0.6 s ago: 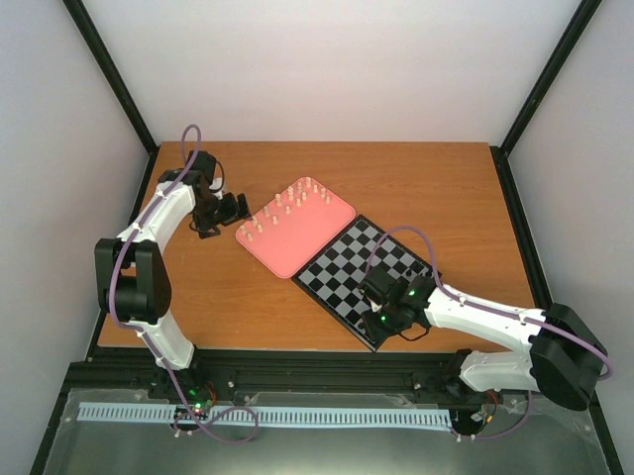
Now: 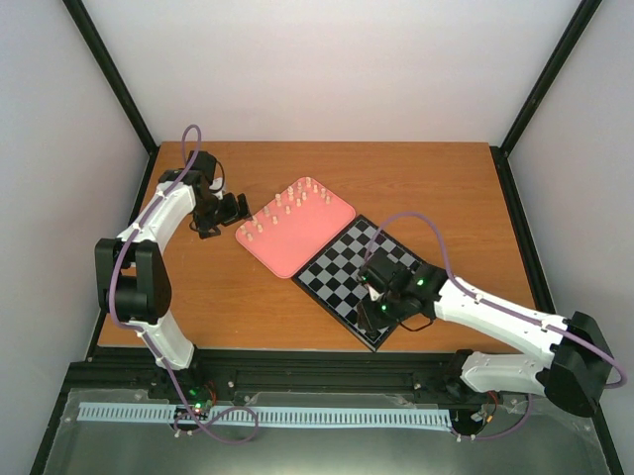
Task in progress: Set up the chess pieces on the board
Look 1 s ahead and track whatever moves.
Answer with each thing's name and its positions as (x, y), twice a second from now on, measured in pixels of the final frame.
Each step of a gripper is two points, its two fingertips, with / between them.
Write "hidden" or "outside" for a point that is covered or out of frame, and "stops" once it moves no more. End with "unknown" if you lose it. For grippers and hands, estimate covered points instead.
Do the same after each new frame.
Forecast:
robot's right gripper: (360, 322)/(377, 317) (322, 281)/(358, 269) (319, 230)/(353, 225)

